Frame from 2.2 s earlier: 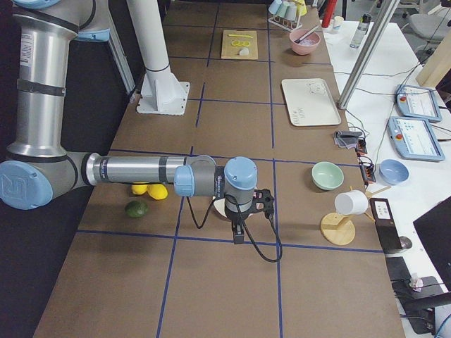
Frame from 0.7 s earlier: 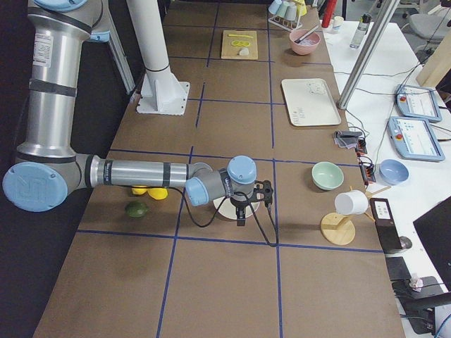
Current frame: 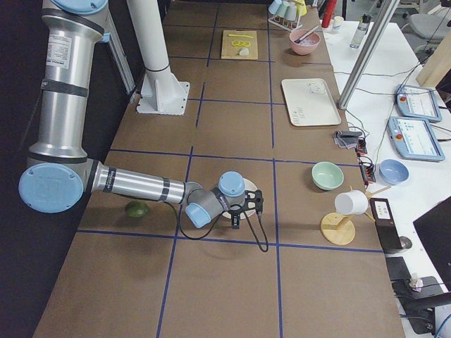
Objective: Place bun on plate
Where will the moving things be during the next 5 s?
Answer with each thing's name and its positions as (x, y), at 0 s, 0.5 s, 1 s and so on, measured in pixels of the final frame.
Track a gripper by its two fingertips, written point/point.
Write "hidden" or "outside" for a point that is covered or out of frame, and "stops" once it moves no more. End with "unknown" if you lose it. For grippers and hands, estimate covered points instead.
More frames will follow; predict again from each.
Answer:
round cream plate: (236, 199) (238, 195) (243, 180) (255, 141) (255, 112) (251, 100) stops
robot's left gripper: outside/(246, 0) outside/(246, 0) outside/(246, 0) outside/(246, 0) outside/(246, 0) outside/(246, 0) outside/(246, 0) outside/(246, 0) outside outside outside/(257, 3)
robot's right gripper: (238, 207)/(238, 225) (236, 213)/(236, 222) (247, 202)/(247, 203) (265, 157)/(265, 158) (260, 121)/(260, 121) (251, 110)/(251, 111) (248, 105)/(247, 112) (255, 103)/(253, 116) (261, 135)/(265, 150) (252, 185)/(261, 205) (233, 209)/(239, 232)

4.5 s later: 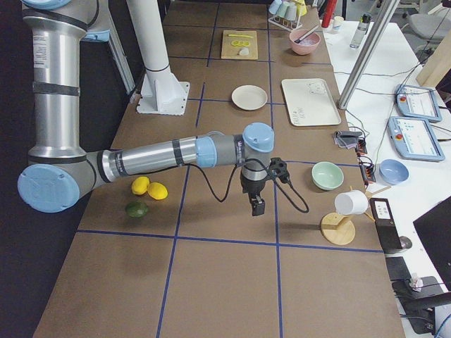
small white bun: (244, 52) (244, 52) (244, 52) (244, 52) (244, 52) (244, 52) (244, 52) (248, 67) (251, 85) (247, 99) (248, 100)
robot's left gripper: outside outside/(257, 3) (256, 19)/(255, 24) (251, 39)/(251, 45) (246, 47)/(246, 54) (244, 50)/(244, 55) (245, 53)/(245, 54) (248, 60)/(249, 60) (251, 83)/(251, 84) (248, 98)/(249, 99) (246, 96)/(248, 103)
robot's right gripper: (252, 184)/(261, 204) (233, 209)/(239, 232) stops

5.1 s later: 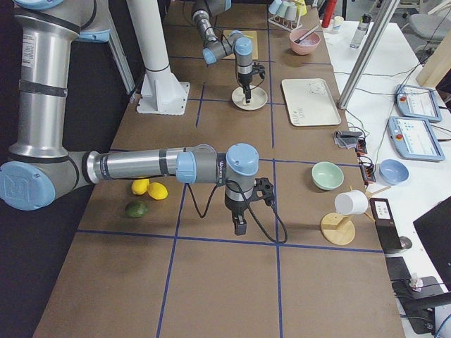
robot's left gripper: (246, 96)/(248, 103) (246, 93)/(248, 102) (247, 91)/(250, 101) (250, 77)/(251, 86) (258, 38)/(255, 46) (267, 3)/(262, 9) outside outside stops

